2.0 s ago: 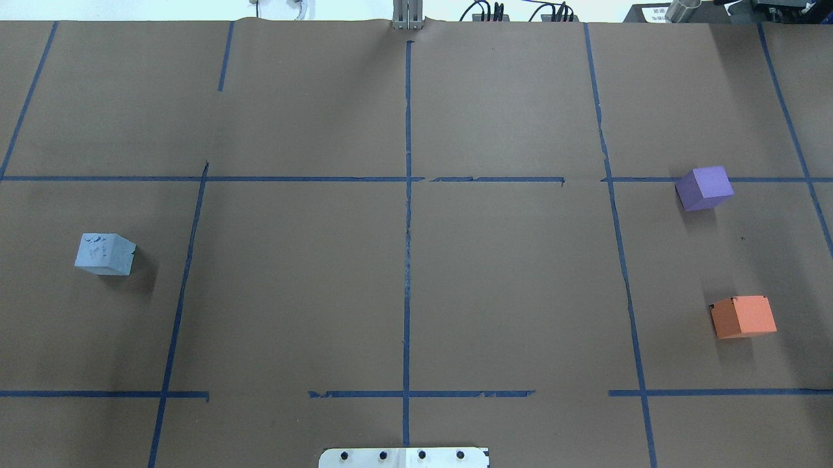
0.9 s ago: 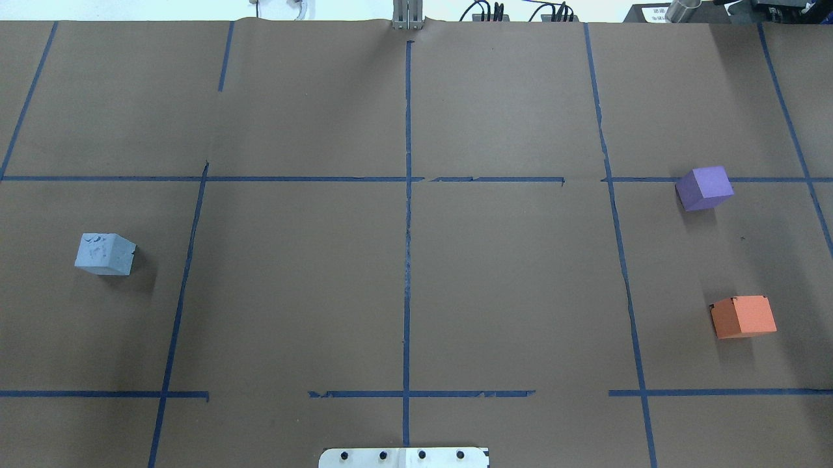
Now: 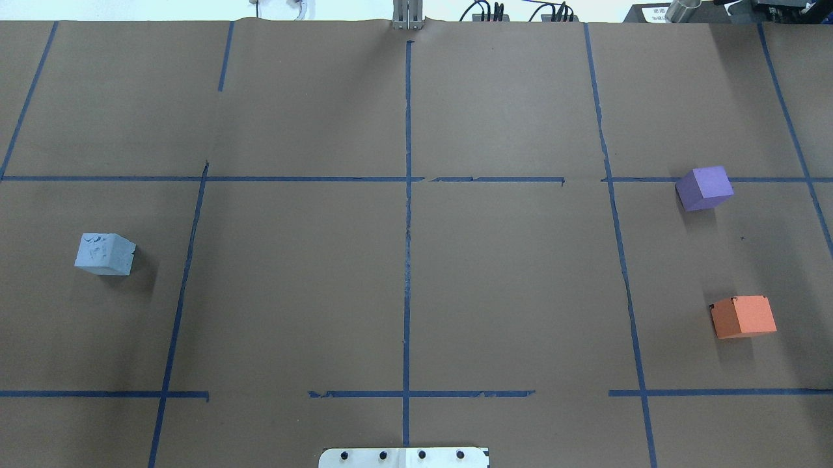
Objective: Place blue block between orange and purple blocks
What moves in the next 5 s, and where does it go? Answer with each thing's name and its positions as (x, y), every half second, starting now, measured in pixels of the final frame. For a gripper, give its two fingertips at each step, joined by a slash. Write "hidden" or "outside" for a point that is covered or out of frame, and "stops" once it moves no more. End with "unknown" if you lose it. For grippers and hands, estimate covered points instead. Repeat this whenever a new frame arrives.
light blue block: (105, 254) (105, 254) (105, 254) (105, 254) (105, 254) (105, 254) (122, 250) (238, 233) (333, 229) (396, 236) (409, 241)
robot's left gripper: outside outside outside (46, 249)/(95, 249) (69, 262)/(118, 264) (83, 255)/(132, 258) (116, 245)/(147, 246) (238, 208)/(269, 211) (342, 233)/(372, 238) (387, 234)/(416, 237) (391, 239)/(420, 241)

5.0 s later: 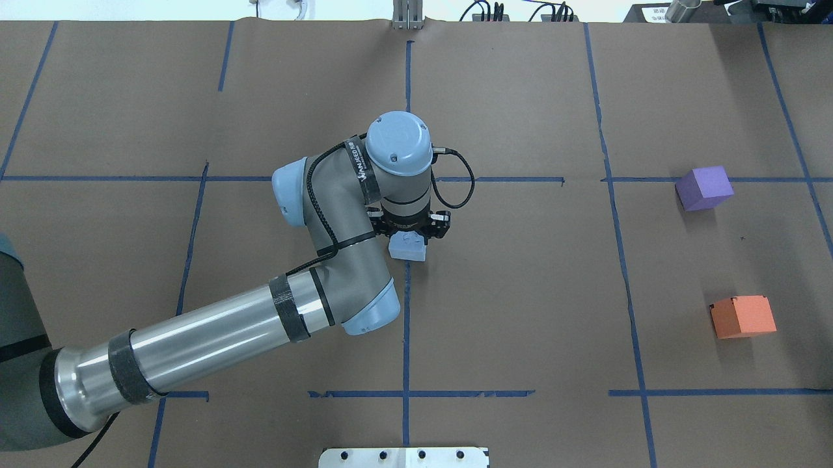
light blue block: (409, 241) (409, 241) (409, 241) (409, 241) (409, 241) (409, 241) (409, 241) (409, 241) (409, 241) (421, 231) (480, 208)
robot's left gripper: (391, 239)/(420, 241) (382, 239)/(427, 240) (375, 220)/(424, 219) (276, 224)/(328, 222) (196, 234)/(251, 232) (172, 231)/(227, 230) stops
robot's right gripper: outside outside outside (711, 209)/(756, 208) (502, 224)/(552, 226) (395, 216)/(446, 219) (377, 219)/(426, 224) (386, 234)/(435, 235) (389, 242)/(434, 242) (394, 231)/(424, 231) (461, 204)/(491, 206)

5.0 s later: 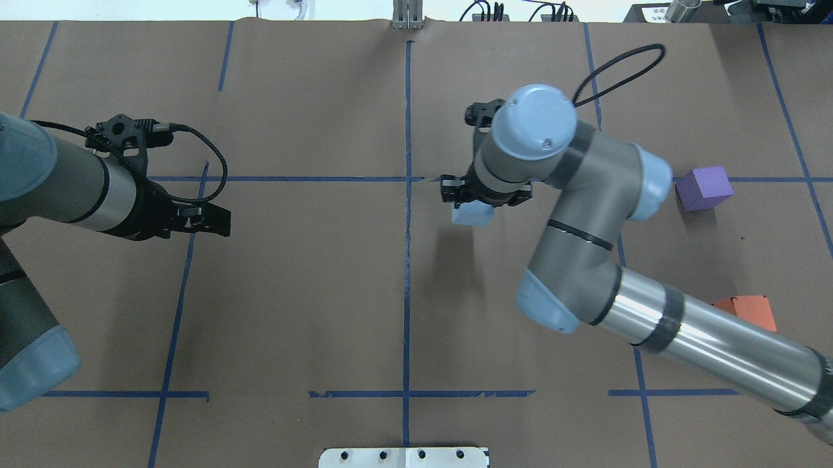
light blue block: (474, 207) (560, 220) (646, 232) (719, 243) stops
robot's left gripper: (169, 231)/(225, 229) (170, 231)/(225, 229) (169, 231)/(225, 229) (170, 231)/(226, 229) (170, 232)/(226, 229) (170, 231)/(226, 229) (170, 231)/(226, 228) (171, 230)/(227, 228) (171, 230)/(227, 228) (168, 232)/(224, 229) (142, 237)/(198, 245)
robot's right gripper: (453, 204)/(483, 206) (569, 208)/(601, 211) (662, 225)/(696, 226) (724, 255)/(757, 252) (719, 253)/(751, 250) (701, 246)/(732, 243) (703, 248)/(734, 245) (701, 247)/(732, 244) (695, 244)/(737, 242) (695, 239)/(747, 236) (756, 220)/(811, 221)

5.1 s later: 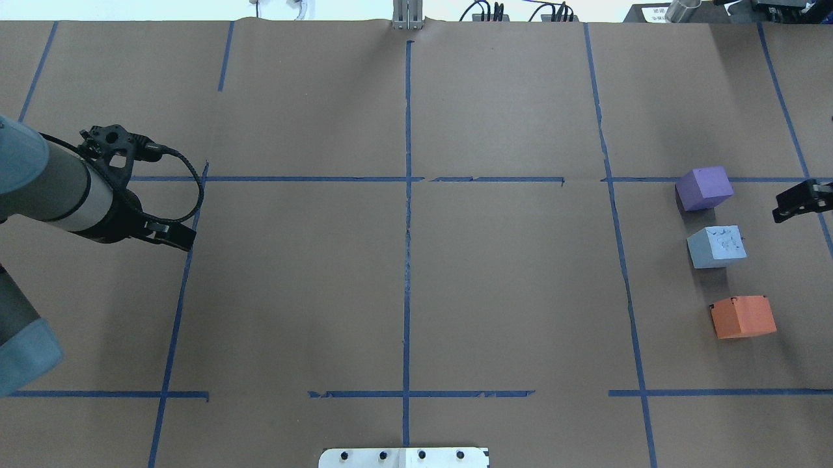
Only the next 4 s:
robot's left gripper: (132, 233)/(187, 244) (45, 179)/(92, 200) outside outside outside outside outside outside outside
robot's right gripper: (773, 219)/(828, 219) outside outside outside outside outside outside stops

